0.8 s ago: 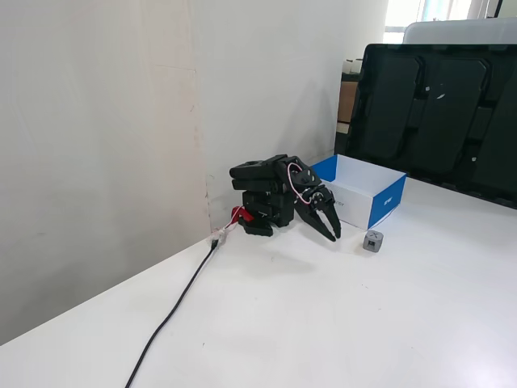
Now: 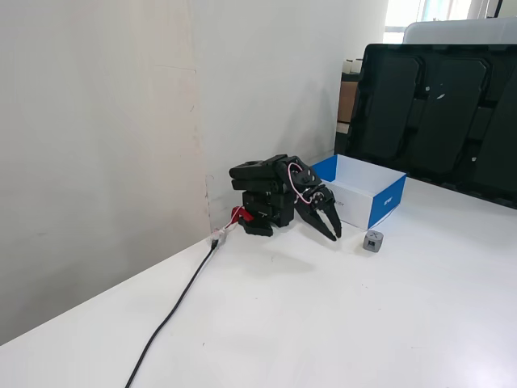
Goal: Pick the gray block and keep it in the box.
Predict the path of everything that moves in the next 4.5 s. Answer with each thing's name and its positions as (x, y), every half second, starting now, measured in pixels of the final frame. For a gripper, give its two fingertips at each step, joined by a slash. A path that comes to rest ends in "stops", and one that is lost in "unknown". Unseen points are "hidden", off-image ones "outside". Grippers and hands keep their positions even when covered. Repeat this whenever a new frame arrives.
gray block: (372, 241) (372, 241) (372, 241) (372, 241) (368, 225) (364, 209) (360, 196) stops
black robot gripper: (335, 240)/(340, 237) (344, 223)/(349, 221) (354, 223)/(385, 214) (362, 242)/(385, 243) (360, 224)/(378, 223) (357, 205)/(372, 202) (358, 197)/(368, 193) (364, 228)/(370, 225) (358, 237)/(363, 233) (351, 228)/(355, 224)

